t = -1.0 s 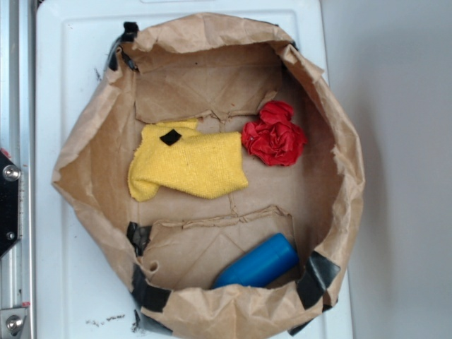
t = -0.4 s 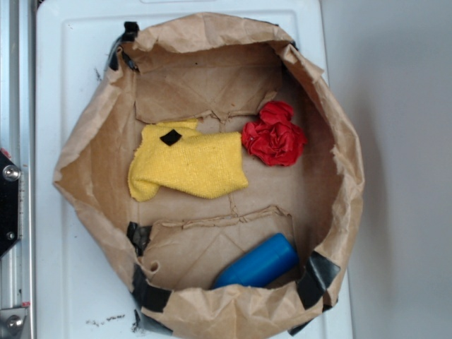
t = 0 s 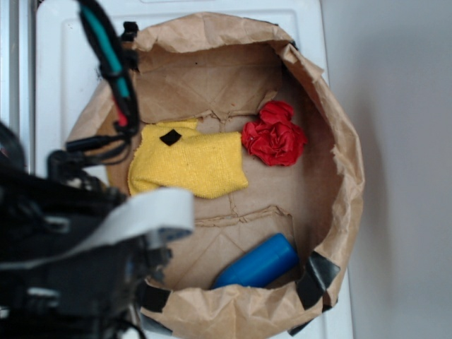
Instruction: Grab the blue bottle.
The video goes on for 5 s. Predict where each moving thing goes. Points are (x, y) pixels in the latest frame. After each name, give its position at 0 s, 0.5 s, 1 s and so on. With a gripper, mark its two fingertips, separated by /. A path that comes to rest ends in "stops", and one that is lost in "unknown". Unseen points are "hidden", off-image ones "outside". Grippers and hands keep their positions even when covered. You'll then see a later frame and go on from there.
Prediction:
black robot gripper: outside outside outside (215, 201)/(241, 269) (203, 184)/(225, 250) (190, 165)/(211, 225) (189, 194)/(209, 256) (216, 212)/(234, 273) (253, 229)/(270, 285) (255, 236)/(275, 285) (262, 229)/(284, 263)

